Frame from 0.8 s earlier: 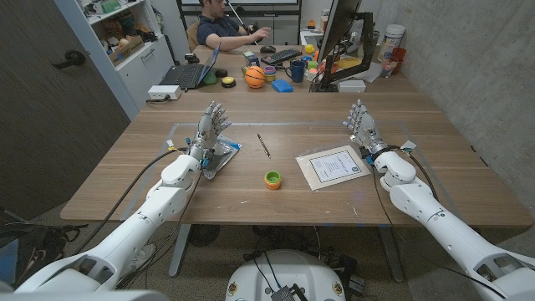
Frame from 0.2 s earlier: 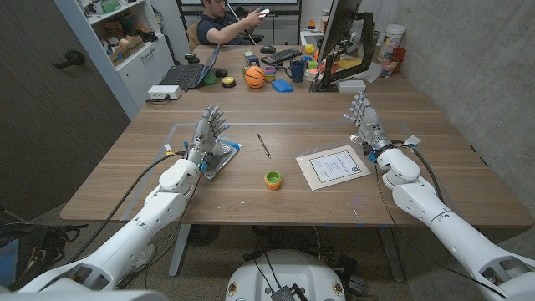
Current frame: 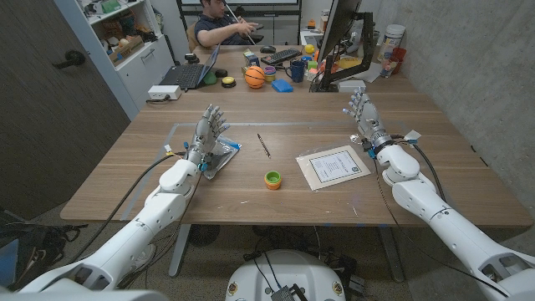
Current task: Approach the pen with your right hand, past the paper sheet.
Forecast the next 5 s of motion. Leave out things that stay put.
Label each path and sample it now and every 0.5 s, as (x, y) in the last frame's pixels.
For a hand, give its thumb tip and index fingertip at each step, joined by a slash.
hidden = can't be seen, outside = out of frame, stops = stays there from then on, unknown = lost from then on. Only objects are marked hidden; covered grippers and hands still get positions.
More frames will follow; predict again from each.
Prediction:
smartphone: (252, 28) (233, 58) (231, 61) (229, 63) stops
thin white rod: (239, 21) (249, 21) stops
left robot hand: (211, 105)/(218, 107) (211, 105)/(219, 108) (214, 103)/(223, 104) (218, 101)/(227, 102) (214, 103)/(223, 103) (208, 106)/(217, 106) (204, 108)/(214, 107) (200, 110)/(210, 109) (198, 111)/(208, 111) stops
right robot hand: (360, 88)/(355, 91) (351, 74)/(352, 69) (340, 54)/(341, 45) (318, 46)/(322, 32) (291, 55)/(298, 34) (276, 67)/(284, 44) (267, 79)/(276, 55) (258, 91)/(268, 66) (252, 102)/(261, 77) (248, 111)/(256, 88) (247, 120)/(252, 98)
human hand on the left: (252, 28)/(258, 24) (231, 54)/(229, 60) (229, 57)/(226, 63) (227, 58)/(223, 65) (232, 42)/(231, 48) (230, 26)/(232, 30) (221, 19)/(224, 19) (212, 11)/(216, 9) (209, 8)/(213, 5) stops

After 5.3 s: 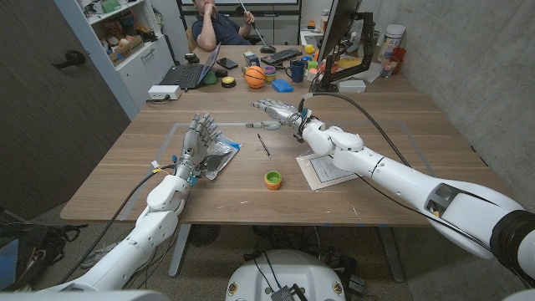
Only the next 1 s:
right robot hand: (246, 125)/(251, 104) (244, 133)/(248, 114) (244, 141)/(245, 123)

